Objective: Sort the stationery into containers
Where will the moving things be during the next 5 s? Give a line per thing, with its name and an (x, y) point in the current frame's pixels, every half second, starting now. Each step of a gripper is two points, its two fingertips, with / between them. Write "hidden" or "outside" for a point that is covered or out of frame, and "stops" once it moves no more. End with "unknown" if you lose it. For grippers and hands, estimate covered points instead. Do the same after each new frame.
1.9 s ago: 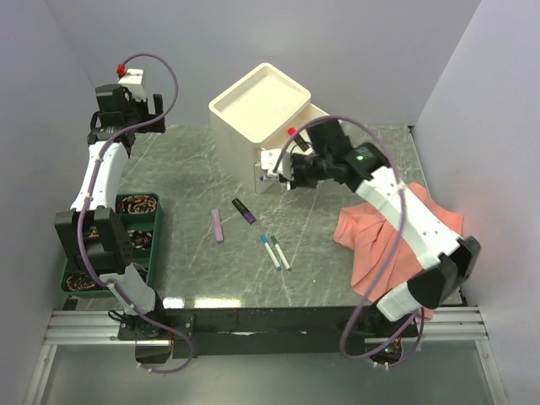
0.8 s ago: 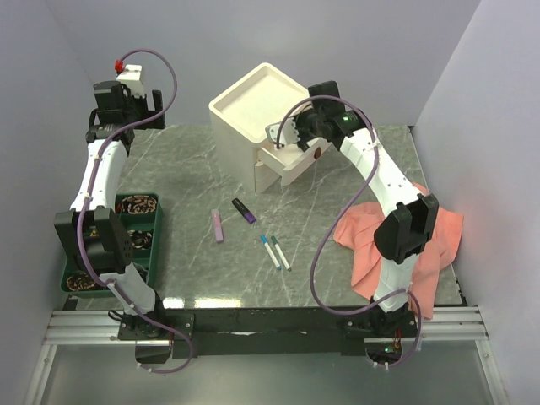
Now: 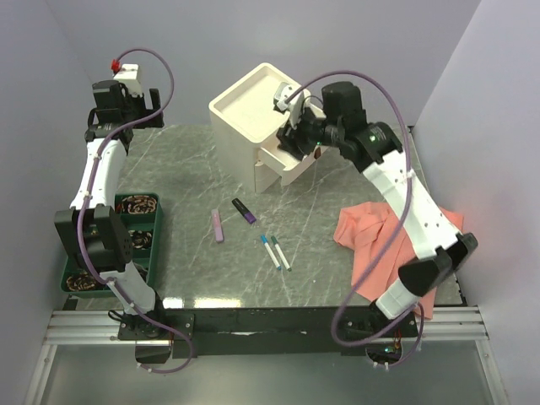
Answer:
white pen with green cap: (281, 253) (281, 253) (281, 253) (281, 253) (280, 251) (289, 202) (301, 139) (307, 134) hidden hidden hidden
robot's left gripper: (133, 113)/(162, 114) (161, 136)/(192, 142) (130, 142)/(162, 141) (126, 152)/(158, 148) (127, 150)/(159, 147) (129, 147)/(159, 144) (130, 139)/(159, 137) (126, 141)/(156, 138) (124, 141)/(154, 138) (121, 148)/(152, 144) (123, 159)/(153, 153)
robot's right gripper: (278, 147)/(287, 130) (276, 219)/(286, 216) (272, 248)/(284, 241) (276, 255)/(285, 249) (279, 248)/(280, 247) (259, 185)/(259, 185) (301, 125)/(301, 125) (310, 112)/(316, 114) (298, 115)/(311, 117) (261, 219)/(270, 211) (257, 246)/(272, 238)

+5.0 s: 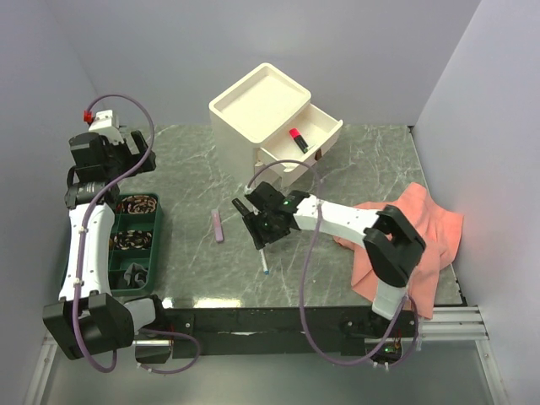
white pen with light blue cap: (262, 255) (262, 255) (262, 254) (241, 188) (296, 127) (312, 121) (308, 130) hidden hidden (308, 131) (308, 131)
robot's left gripper: (124, 160)/(153, 154) (123, 163)/(153, 157) (123, 164)/(153, 158) (125, 158)/(155, 153) (124, 149)/(153, 144) (125, 149)/(154, 144) (125, 149)/(154, 144) (155, 175)/(181, 170) (190, 209)/(209, 204) (208, 222)/(225, 220) (221, 226)/(222, 226)
robot's right gripper: (257, 247)/(273, 240) (258, 252)/(272, 245) (258, 248)/(258, 248) (238, 181)/(238, 181) (308, 110)/(308, 110) (313, 117)/(313, 117) (305, 112)/(317, 116) (264, 153)/(280, 144) (323, 130)/(344, 124) (361, 135)/(383, 134) (364, 145)/(384, 145)

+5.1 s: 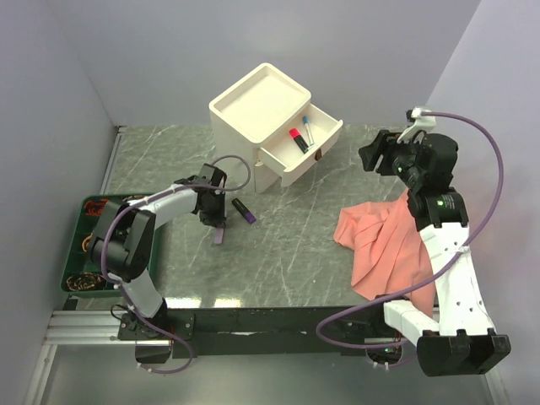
pale pink highlighter: (219, 228) (228, 201) (262, 140) (289, 127) (284, 141) stops
robot's left gripper: (221, 226)/(222, 226) (227, 199)/(229, 201) (265, 135)/(267, 138) (297, 118)/(299, 121) (298, 114)/(310, 127) (244, 137)/(262, 167) (236, 183)/(229, 209) (243, 204)/(228, 221) (252, 203)/(238, 216) (249, 211)/(242, 217) (245, 219)/(244, 220)
robot's right gripper: (361, 149)/(381, 149) (345, 167)/(362, 166) (348, 170)/(366, 170) (353, 170)/(370, 172) (354, 172)/(372, 174) (352, 176)/(369, 177) (350, 179)/(367, 180) (356, 184)/(374, 187) stops

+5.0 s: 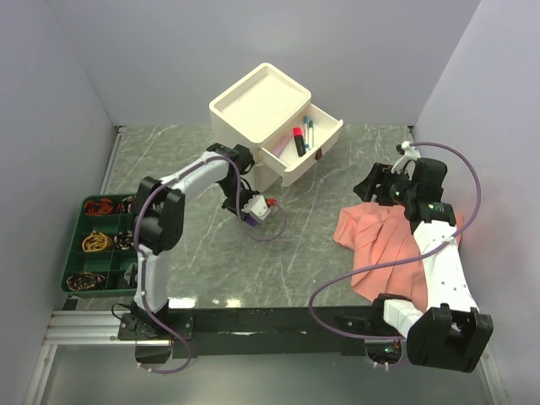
cream top drawer: (300, 143) (300, 143) (300, 143) (300, 143) (300, 143) (300, 143) (298, 142) (288, 134) (276, 127) (270, 123) (269, 121)
white pen with green cap: (310, 134) (310, 134) (310, 134) (310, 134) (310, 134) (310, 134) (309, 133) (298, 127) hidden hidden hidden
white pen with light blue cap: (306, 132) (306, 132) (306, 132) (306, 132) (306, 132) (306, 132) (305, 132) (294, 126) hidden hidden hidden
black highlighter with purple cap: (242, 214) (279, 168) (299, 127) (299, 129) (298, 148) (298, 148) (296, 147) (286, 142) hidden hidden hidden
black highlighter with red cap: (299, 142) (299, 142) (299, 142) (299, 142) (299, 142) (299, 142) (297, 141) (288, 133) hidden hidden hidden
robot's left gripper: (245, 218)/(244, 219) (282, 168)/(282, 173) (300, 124)/(303, 126) (298, 126)/(304, 130) (284, 101)/(304, 118) (219, 39)/(224, 41) (228, 68)/(228, 68) (235, 72)/(235, 72) (240, 80)/(240, 80) (241, 82)/(242, 82) (201, 55)/(223, 64)
robot's right gripper: (355, 188)/(373, 190) (354, 192)/(371, 195) (360, 190)/(376, 197) (360, 194)/(375, 202) (348, 175)/(356, 182) (344, 149)/(346, 151) (329, 152)/(329, 152) (309, 142)/(309, 142) (285, 136)/(285, 136) (276, 133)/(276, 133) (300, 112)/(306, 111)

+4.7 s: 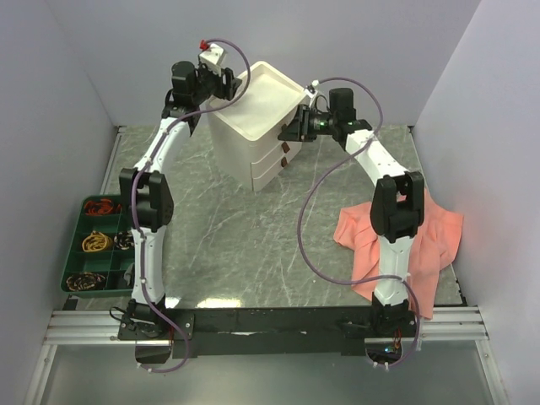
cream drawer cabinet: (256, 126) (256, 126) (256, 126) (256, 126) (256, 126) (258, 131) (260, 135) (258, 140) (257, 145) (254, 145) (251, 146)
cream top drawer: (269, 121) (269, 121) (269, 121) (269, 121) (269, 122) (269, 127) (268, 132) (263, 138) (258, 143) (254, 144) (251, 144)
robot's left gripper: (226, 71)/(241, 80) (184, 55)/(207, 58) (207, 102)/(227, 101) (219, 108)/(227, 107) (216, 109)/(232, 107) (213, 110)/(223, 108) (210, 109)/(222, 108) (204, 115)/(220, 114) (208, 122)/(211, 121) (212, 114)/(216, 114) (203, 120)/(224, 119)
robot's right gripper: (279, 137)/(283, 138) (310, 78)/(322, 76) (292, 91)/(307, 88) (291, 89)/(304, 86) (295, 90)/(300, 88) (299, 99)/(303, 97) (302, 111)/(305, 110) (301, 119)/(304, 119) (295, 138)/(298, 138) (295, 140)/(299, 140) (293, 142)/(302, 142)

